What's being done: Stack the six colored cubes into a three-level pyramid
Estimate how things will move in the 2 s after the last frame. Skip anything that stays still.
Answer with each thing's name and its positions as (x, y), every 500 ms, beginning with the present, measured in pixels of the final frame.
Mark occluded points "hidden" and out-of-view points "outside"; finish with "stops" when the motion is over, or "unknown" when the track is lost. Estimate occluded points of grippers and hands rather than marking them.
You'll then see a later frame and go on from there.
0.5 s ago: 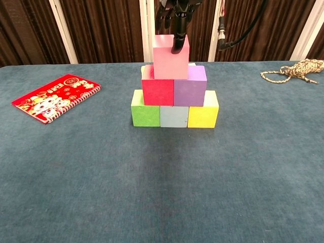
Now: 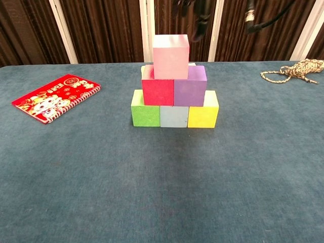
robot's right hand: (184, 19) outside outside outside outside

